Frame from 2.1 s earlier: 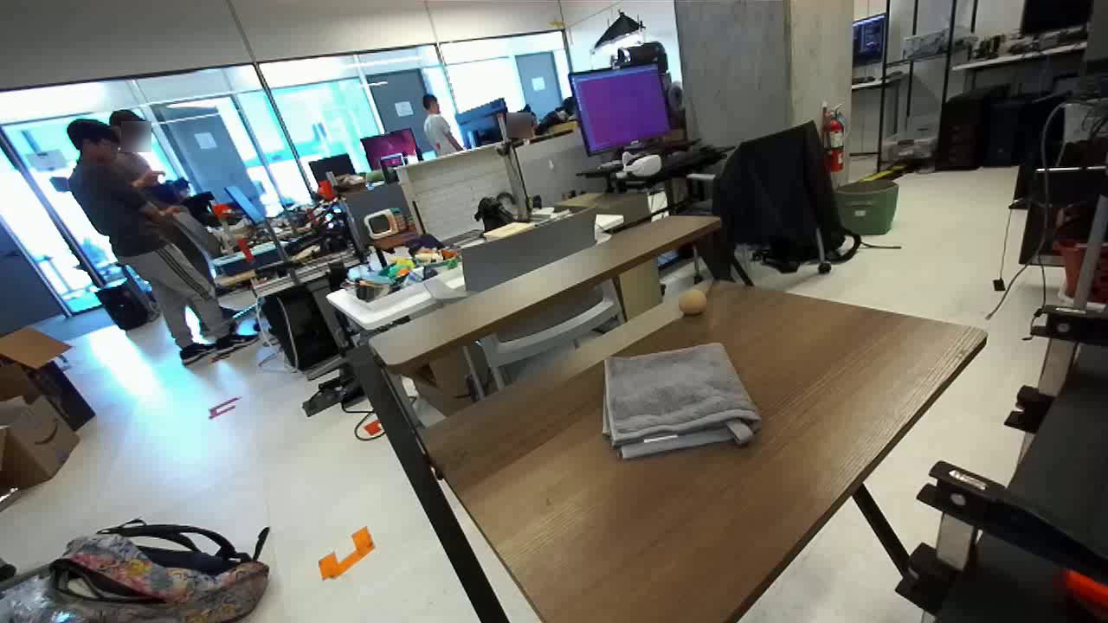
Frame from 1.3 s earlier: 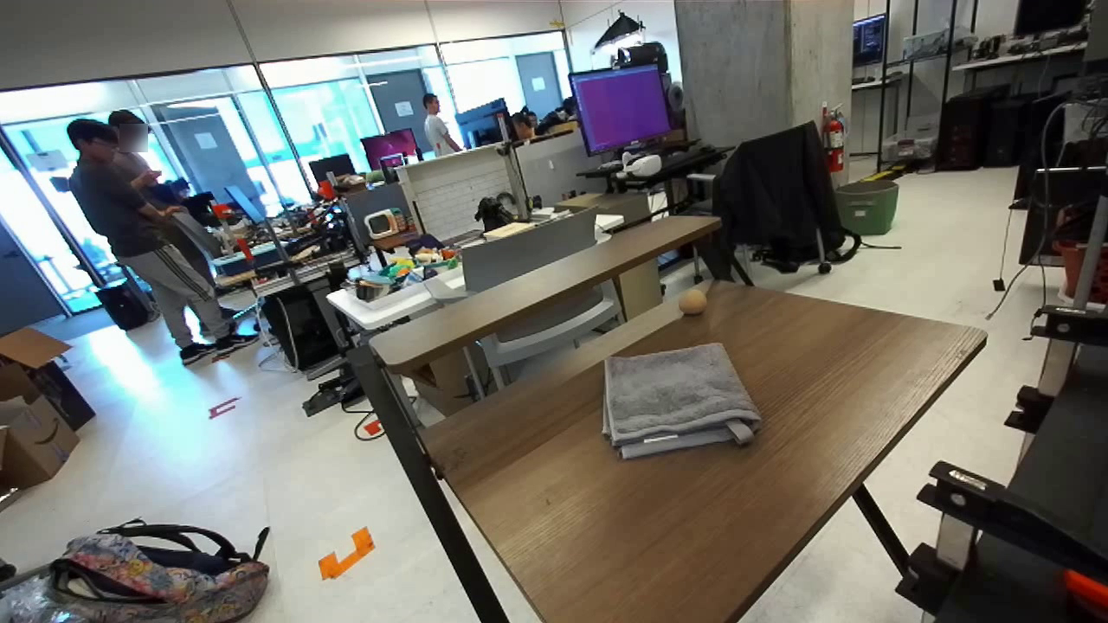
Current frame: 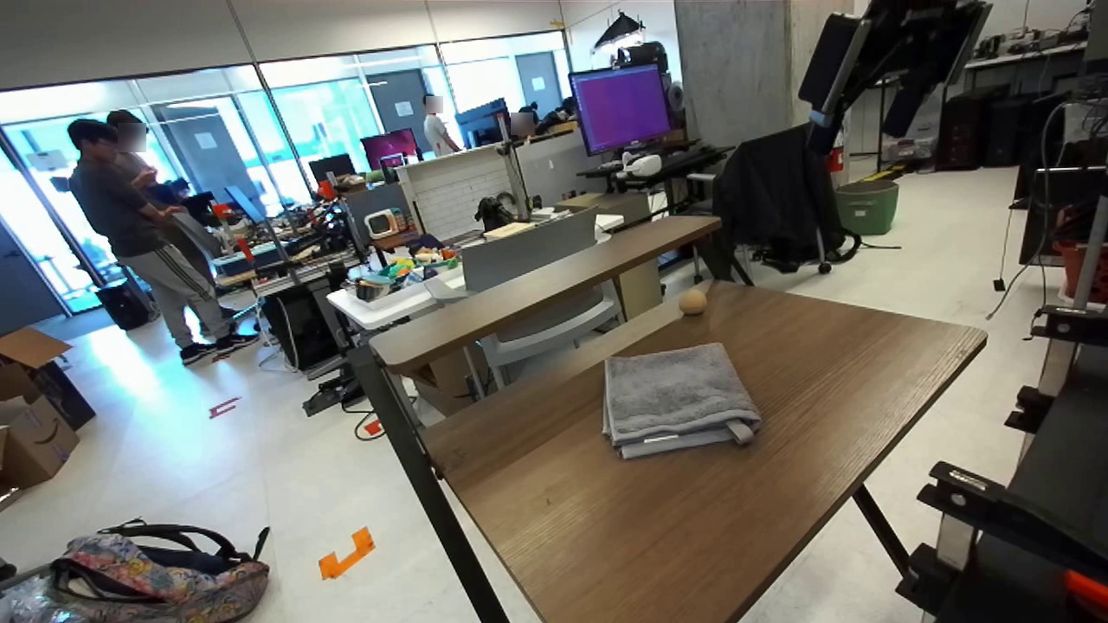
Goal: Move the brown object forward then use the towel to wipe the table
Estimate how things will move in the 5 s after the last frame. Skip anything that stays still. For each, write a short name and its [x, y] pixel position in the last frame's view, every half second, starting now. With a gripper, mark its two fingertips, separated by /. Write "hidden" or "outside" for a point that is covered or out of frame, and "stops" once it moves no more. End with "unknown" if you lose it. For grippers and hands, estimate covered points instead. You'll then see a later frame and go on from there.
gripper: [888, 134]/[819, 152] [875, 134]/[805, 149] [839, 179]/[774, 191] [815, 185]/[756, 197] [787, 246]/[734, 255] [779, 251]/[725, 258] [738, 280]/[686, 284] [705, 277]/[660, 284] [692, 296]/[648, 301] [696, 297]/[652, 303] [707, 297]/[662, 303]

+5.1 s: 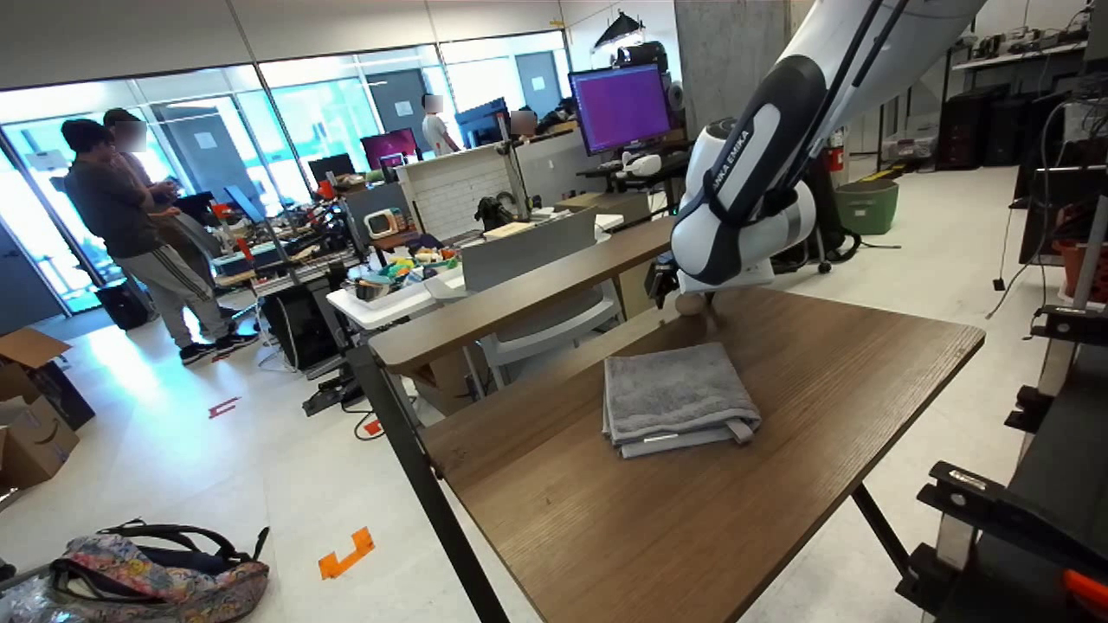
brown egg-shaped object: [691, 301] [686, 303] [691, 302] [754, 283] [823, 275] [843, 299] [864, 315] [885, 311] [895, 312] [934, 326] [929, 327]
gripper: [706, 297]/[661, 304] [695, 304]/[657, 309] [686, 306]/[673, 308] [743, 285]/[736, 286] [878, 283]/[870, 287] [867, 317]/[859, 319] [861, 322]/[852, 322] [896, 321]/[887, 322] [903, 315]/[882, 319] [955, 300]/[894, 321] [952, 288]/[879, 314]

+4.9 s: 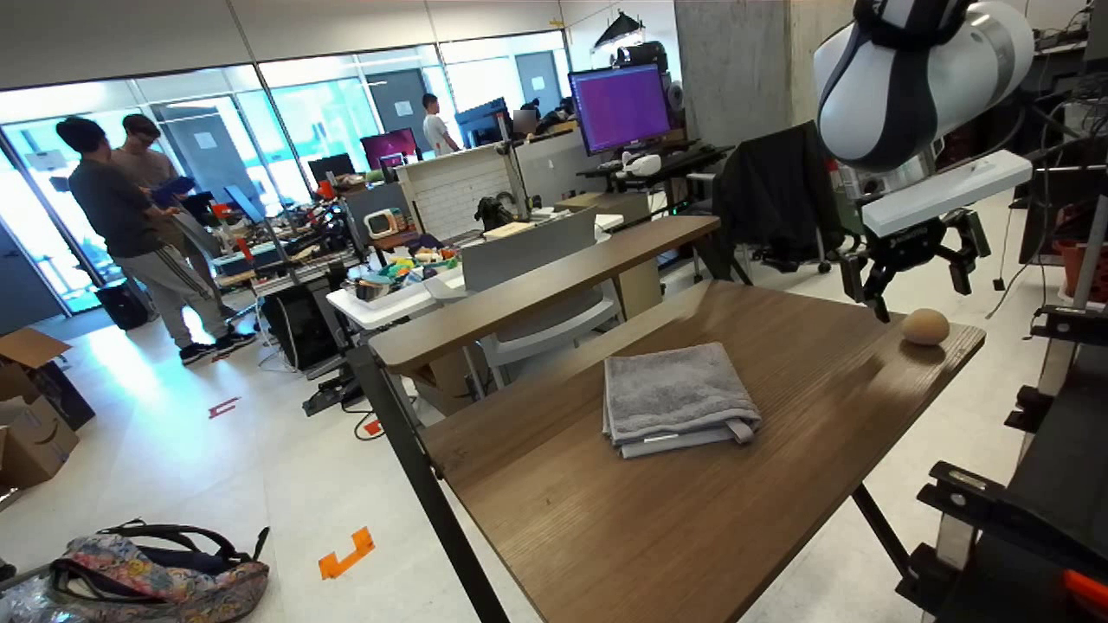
folded gray towel: [677, 398] [677, 398] [677, 398] [681, 397] [700, 390] [717, 372] [745, 335] [737, 325] [658, 362] [677, 344] [689, 324]
gripper: [962, 291]/[889, 317] [841, 282]/[767, 292] [675, 313]/[606, 298] [692, 394]/[627, 385] [714, 397]/[650, 397] [734, 387]/[672, 382] [770, 345]/[714, 333] [769, 331]/[717, 316] [672, 375]/[620, 351] [689, 359]/[640, 334] [726, 322]/[681, 299]

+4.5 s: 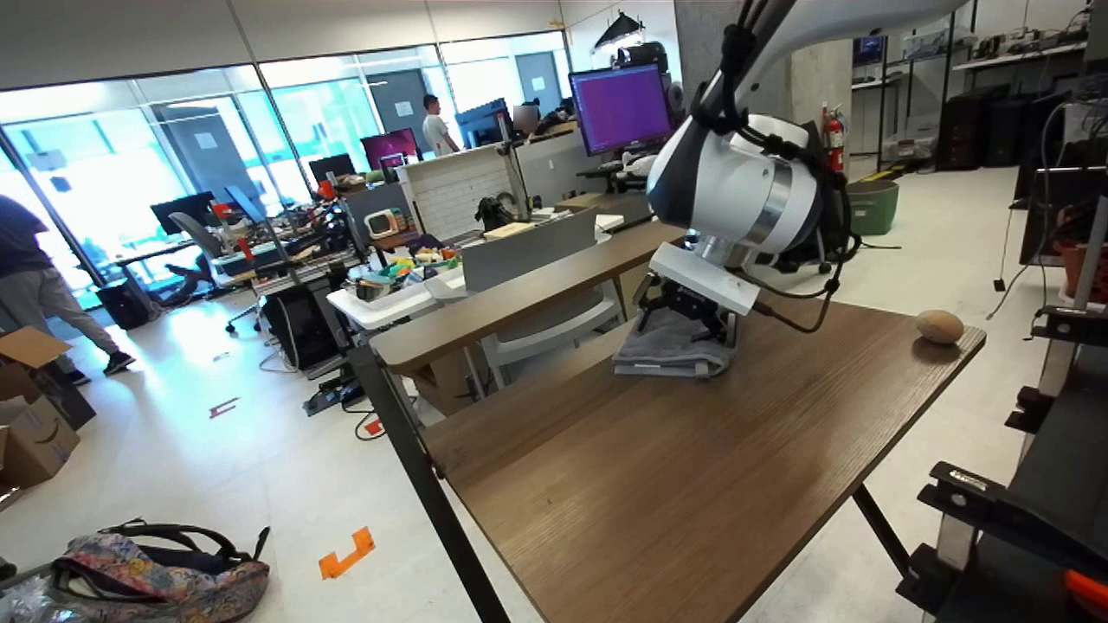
folded gray towel: [679, 343] [689, 323] [653, 337] [560, 409] [538, 451] [666, 390] [761, 366] [778, 432] [760, 492] [740, 461] [741, 354]
gripper: [693, 356]/[644, 331] [726, 321]/[682, 298] [674, 339]/[630, 313] [557, 427]/[504, 390] [544, 467]/[484, 428] [698, 400]/[639, 376] [790, 379]/[724, 369] [801, 443]/[723, 442] [804, 535]/[714, 544] [730, 459]/[656, 451] [763, 371]/[703, 357]

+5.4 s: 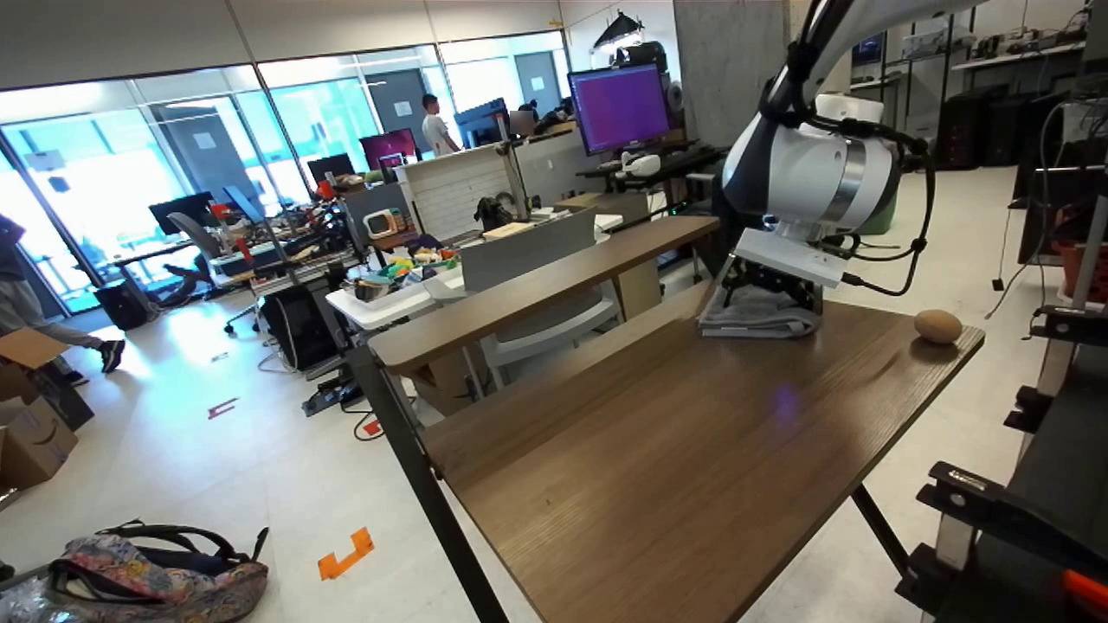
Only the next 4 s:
folded gray towel: [762, 310] [720, 334] [651, 414] [580, 467] [584, 430] [660, 359] [703, 342] [702, 411] [682, 520]
gripper: [780, 325]/[729, 307] [741, 348]/[690, 326] [678, 424]/[617, 395] [589, 509]/[516, 474] [597, 434]/[541, 402] [678, 369]/[630, 343] [734, 348]/[684, 328] [732, 416]/[665, 398] [700, 545]/[612, 527]

